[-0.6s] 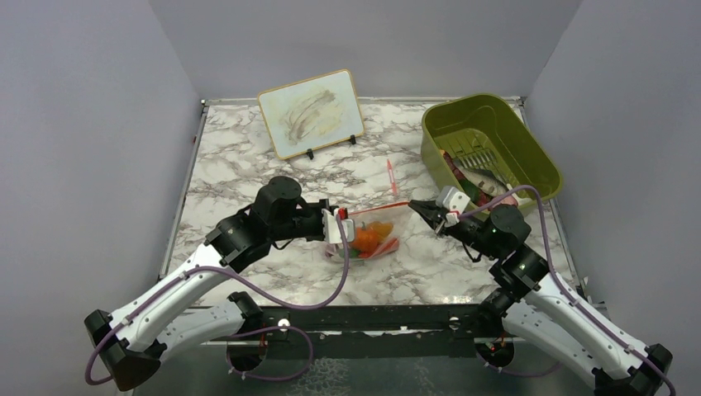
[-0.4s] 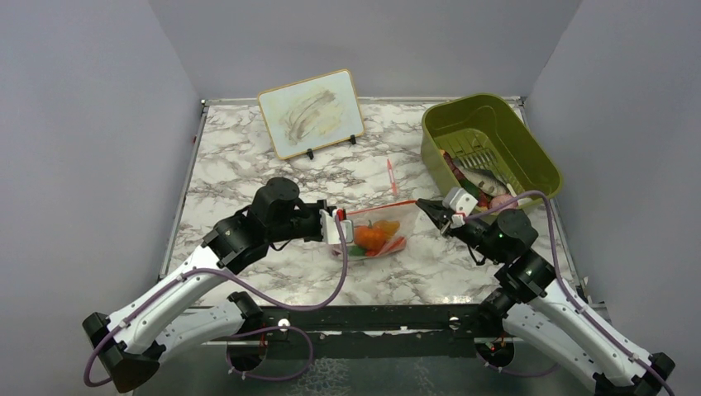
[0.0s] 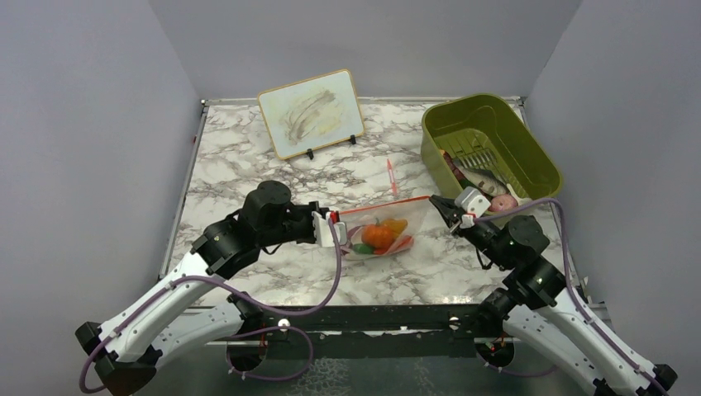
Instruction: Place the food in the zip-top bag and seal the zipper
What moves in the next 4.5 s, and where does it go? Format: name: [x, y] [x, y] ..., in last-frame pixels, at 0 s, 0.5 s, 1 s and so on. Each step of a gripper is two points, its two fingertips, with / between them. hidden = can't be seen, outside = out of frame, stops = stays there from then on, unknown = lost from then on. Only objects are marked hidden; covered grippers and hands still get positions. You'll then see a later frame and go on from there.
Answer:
clear zip-top bag with red zipper and toy vegetables: [379, 229] [373, 232] [366, 235] [362, 238] [359, 238] [358, 247] [359, 251] [356, 236] [345, 232] [334, 228]
robot's left gripper: [333, 213]/[333, 216] [313, 217]/[313, 220] [315, 221]/[316, 223] [318, 220]/[318, 223] [318, 215]/[319, 217] [308, 230]/[308, 233] [305, 218]/[306, 220] [290, 202]/[291, 204] [275, 187]/[295, 204] [283, 163]/[317, 180]
robot's right gripper: [432, 195]/[434, 194] [446, 189]/[448, 188] [392, 228]/[398, 199] [385, 217]/[386, 212] [399, 201]/[400, 199] [392, 235]/[392, 233] [375, 219]/[380, 200] [387, 209]/[403, 173] [389, 203]/[412, 178] [399, 183]/[429, 176]

